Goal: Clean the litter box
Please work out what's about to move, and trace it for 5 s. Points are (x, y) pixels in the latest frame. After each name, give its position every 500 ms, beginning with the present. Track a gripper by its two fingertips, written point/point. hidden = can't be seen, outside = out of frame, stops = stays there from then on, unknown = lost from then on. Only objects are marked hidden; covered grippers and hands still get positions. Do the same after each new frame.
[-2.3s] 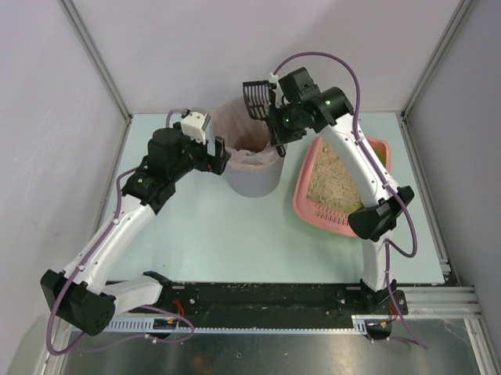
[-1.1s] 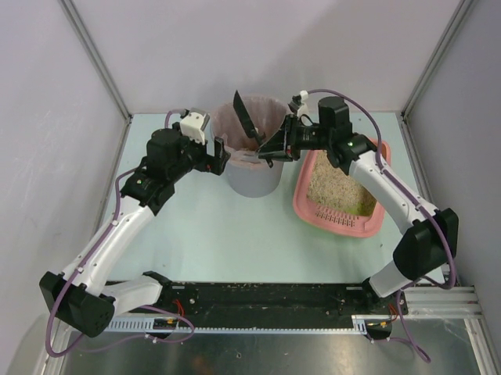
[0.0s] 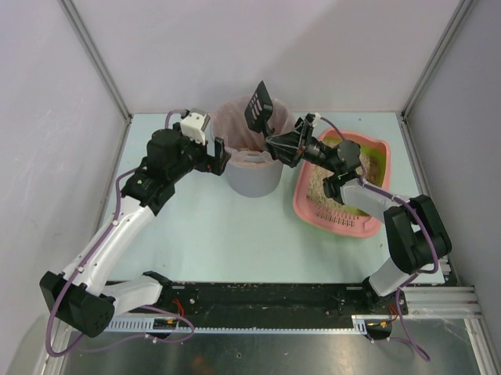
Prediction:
black slotted litter scoop: (262, 116) (305, 129) (348, 142) (347, 172) (340, 198) (329, 186) (326, 177) (326, 171) (328, 164) (330, 166) (330, 178)
robot's left gripper: (203, 144)/(229, 153) (203, 144)/(229, 154) (203, 143)/(229, 153) (208, 144)/(233, 155) (210, 145)/(234, 156) (213, 146)/(236, 157) stops
robot's right gripper: (265, 140)/(263, 144) (272, 145)/(271, 148) (342, 168)/(345, 170) (354, 220)/(359, 221) (346, 220)/(351, 220) (337, 205)/(342, 205) (334, 196)/(339, 196) (335, 193)/(340, 193) (334, 184)/(339, 183) (335, 188)/(340, 188) (339, 207)/(344, 207)

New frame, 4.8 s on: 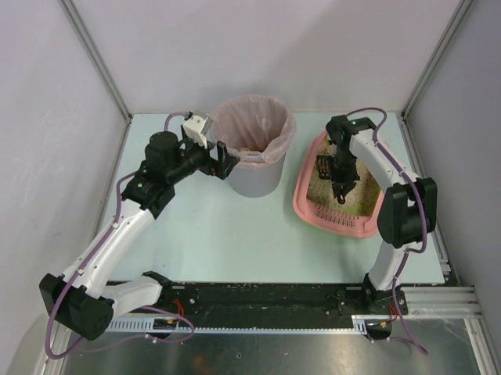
black slotted litter scoop: (330, 173) (330, 187) (332, 191) (333, 192) (334, 193) (337, 193) (337, 191) (334, 187) (329, 174) (329, 168) (329, 169)
robot's right gripper: (337, 197)/(342, 196) (337, 215)/(343, 214) (334, 208)/(347, 208) (332, 208)/(345, 211) (333, 206)/(343, 208) (337, 207)/(341, 208) (342, 204)/(347, 205) (342, 197)/(346, 196) (336, 186)/(340, 186) stops

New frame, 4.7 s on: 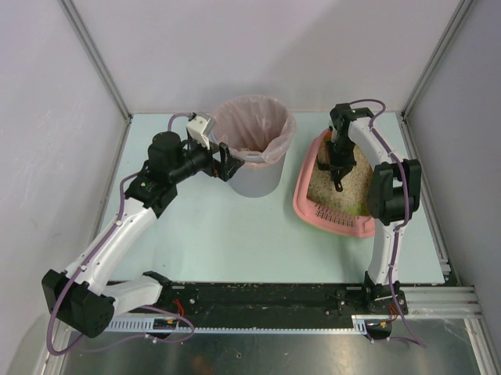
black slotted litter scoop: (330, 165) (329, 166) (331, 165) (332, 175) (333, 181) (334, 183) (335, 183) (335, 181) (339, 173) (345, 178) (345, 181)
robot's right gripper: (334, 179)/(339, 179) (334, 183)/(339, 183) (336, 181)/(340, 181) (338, 186)/(342, 186) (335, 193)/(339, 193) (337, 197)/(342, 197) (335, 195)/(341, 196) (334, 201)/(340, 201) (337, 193)/(342, 193) (340, 201)/(346, 202) (342, 203)/(348, 204)

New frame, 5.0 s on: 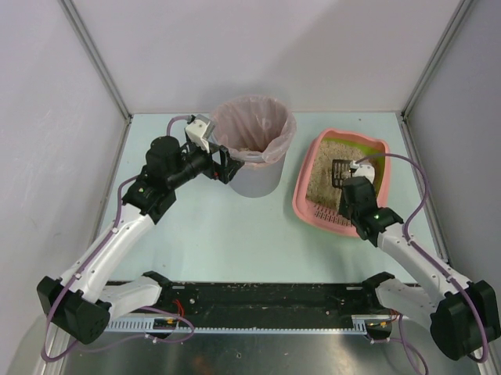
black slotted litter scoop: (344, 181) (343, 183) (343, 183) (345, 182) (348, 174) (339, 153) (310, 124) (277, 102) (261, 99) (260, 106) (261, 109)
robot's left gripper: (222, 147)/(244, 161) (220, 147)/(243, 160) (214, 144)/(238, 156) (198, 132)/(225, 139) (195, 129)/(221, 133) (201, 132)/(225, 137) (196, 131)/(220, 136) (191, 131)/(215, 134) (195, 133)/(215, 136) stops
robot's right gripper: (343, 203)/(348, 204) (342, 204)/(348, 204) (340, 206)/(345, 207) (343, 204)/(348, 205) (349, 200)/(355, 200) (337, 186)/(343, 186) (323, 140)/(329, 139) (290, 123)/(295, 120) (281, 123)/(284, 118) (285, 123)/(287, 118) (281, 127)/(279, 123)

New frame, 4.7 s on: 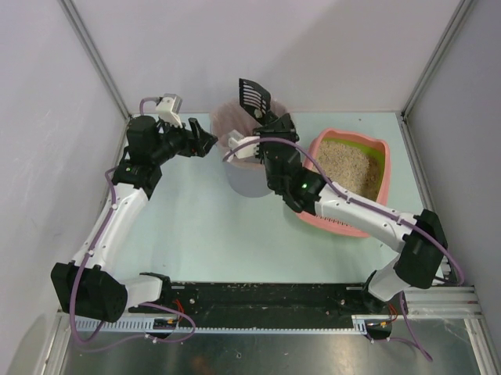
black slotted litter scoop: (260, 109) (262, 109) (265, 120) (267, 129) (278, 132) (321, 154) (354, 178) (349, 188) (342, 190) (339, 187) (338, 182)
robot's left gripper: (197, 134)/(216, 137) (198, 135)/(217, 137) (198, 135)/(217, 138) (199, 135)/(217, 138) (199, 135)/(217, 138) (202, 135)/(221, 139) (211, 143)/(232, 151) stops
robot's right gripper: (285, 120)/(285, 115) (281, 122)/(280, 117) (291, 127)/(292, 123) (290, 148)/(293, 143) (291, 155)/(296, 150) (336, 180)/(342, 179) (360, 197)/(366, 198) (351, 202)/(357, 203) (344, 206)/(350, 207) (344, 203)/(349, 203) (346, 190)/(351, 191)

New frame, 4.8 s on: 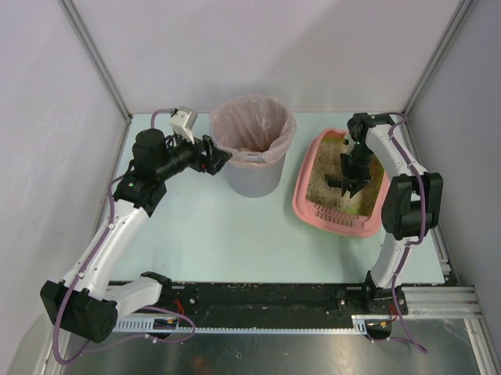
black slotted litter scoop: (338, 183) (338, 179) (338, 176) (338, 173) (337, 171) (337, 168) (340, 167) (345, 170) (350, 173) stops
robot's right gripper: (344, 196)/(350, 196) (345, 187)/(350, 188) (339, 194)/(344, 195) (339, 189)/(344, 190) (337, 189)/(342, 189) (338, 186)/(342, 186) (337, 184)/(342, 184) (344, 194)/(349, 194) (349, 195)/(354, 195) (349, 196)/(355, 197) (345, 198)/(351, 198)

